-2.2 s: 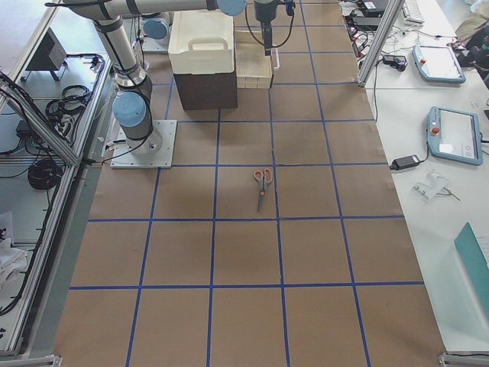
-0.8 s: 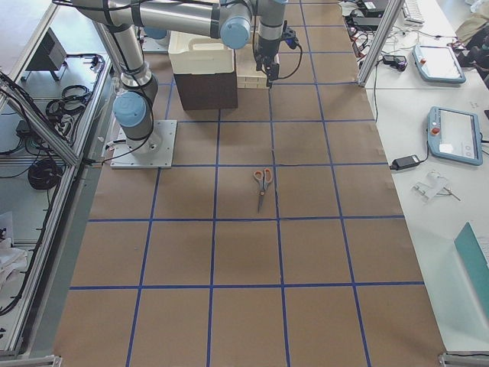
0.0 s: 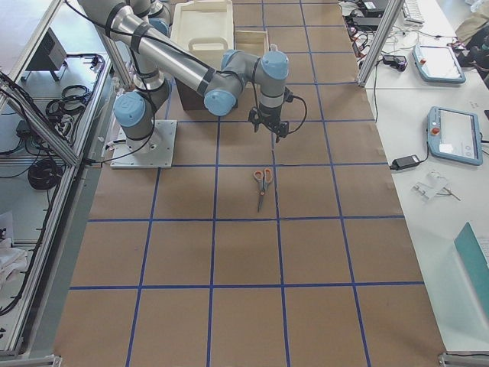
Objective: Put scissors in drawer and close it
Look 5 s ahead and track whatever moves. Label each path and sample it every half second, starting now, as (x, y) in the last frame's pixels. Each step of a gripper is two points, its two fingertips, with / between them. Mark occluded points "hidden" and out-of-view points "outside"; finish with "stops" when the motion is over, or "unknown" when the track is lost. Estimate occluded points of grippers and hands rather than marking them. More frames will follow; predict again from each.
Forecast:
robot's right gripper: (258, 131)/(277, 141) (260, 172)/(282, 175) (255, 182)/(276, 182) (253, 189)/(274, 188) (255, 192)/(271, 191) (259, 192)/(268, 191) (259, 191)/(267, 191) (260, 191)/(268, 191) (266, 178)/(267, 178) (267, 170)/(270, 170) (258, 181)/(277, 178)

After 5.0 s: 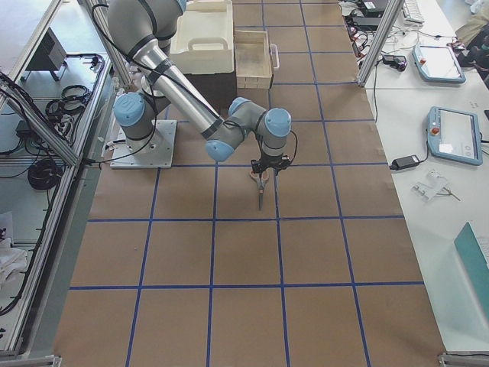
orange-handled scissors: (261, 183) (260, 184) (259, 185) (259, 185) (260, 181) (261, 177) (265, 148) (273, 98) (268, 66) (257, 43) (256, 44)
robot's right gripper: (258, 181)/(276, 178) (250, 188)/(269, 185) (247, 188)/(266, 185) (250, 188)/(262, 187) (252, 189)/(260, 188) (256, 185)/(264, 184) (264, 150)/(273, 149) (271, 99)/(280, 99) (263, 62)/(272, 62) (254, 48)/(262, 48) (252, 50)/(259, 50)

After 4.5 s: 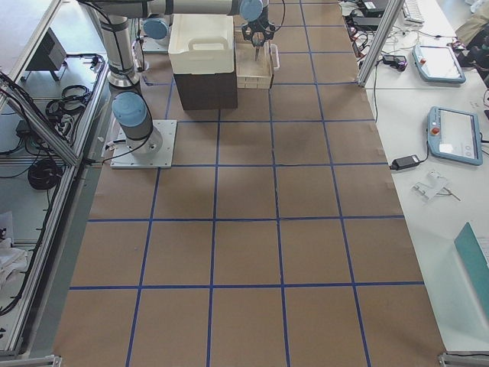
orange-handled scissors: (258, 43) (256, 44) (255, 47) (256, 55) stops
robot's left gripper: outside outside outside outside outside outside outside outside outside (286, 9)/(289, 19) (293, 29)/(295, 39)
robot's right gripper: (254, 48)/(262, 48) (252, 50)/(260, 50) (251, 51)/(258, 52) (248, 51)/(261, 52) (251, 45)/(269, 44) (261, 34)/(281, 36) (262, 34)/(278, 42) (265, 33)/(273, 46) (262, 32)/(264, 46) stops

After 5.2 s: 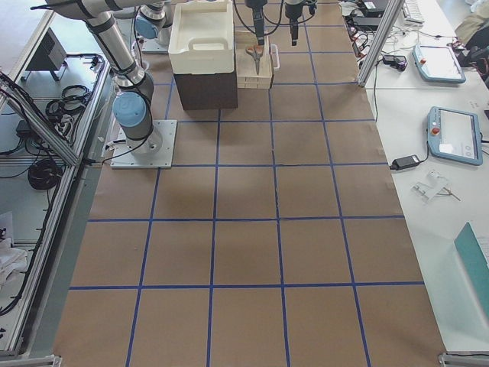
orange-handled scissors: (256, 57) (256, 57) (256, 57) (256, 57) (256, 57) (254, 57) (253, 57) (251, 57) (247, 56) (244, 56) (241, 56)
wooden drawer with white handle: (254, 60) (254, 60) (254, 60) (254, 60) (254, 60) (252, 59) (251, 59) (249, 59) (246, 59) (243, 58) (240, 58)
robot's left gripper: (293, 35)/(295, 46) (289, 45)/(290, 57) (283, 48)/(285, 59) (279, 50)/(282, 61) (276, 50)/(280, 61) (273, 48)/(277, 59) (271, 47)/(275, 58) (269, 46)/(273, 57) (266, 45)/(271, 57) (262, 44)/(267, 56) (258, 43)/(262, 55)

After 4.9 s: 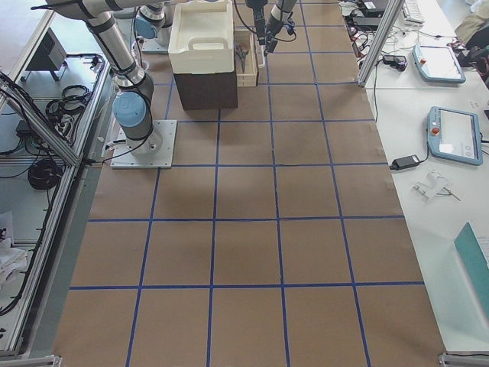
wooden drawer with white handle: (241, 58) (237, 58) (233, 58) (230, 58) (228, 58) (225, 58) stops
robot's left gripper: (259, 43)/(263, 55) (256, 42)/(260, 55) (251, 41)/(255, 54) (247, 40)/(251, 53) (245, 39)/(248, 53) (243, 39)/(247, 53) (242, 39)/(246, 54) (241, 39)/(245, 54) (247, 36)/(251, 49) (260, 20)/(265, 32) outside/(274, 5)

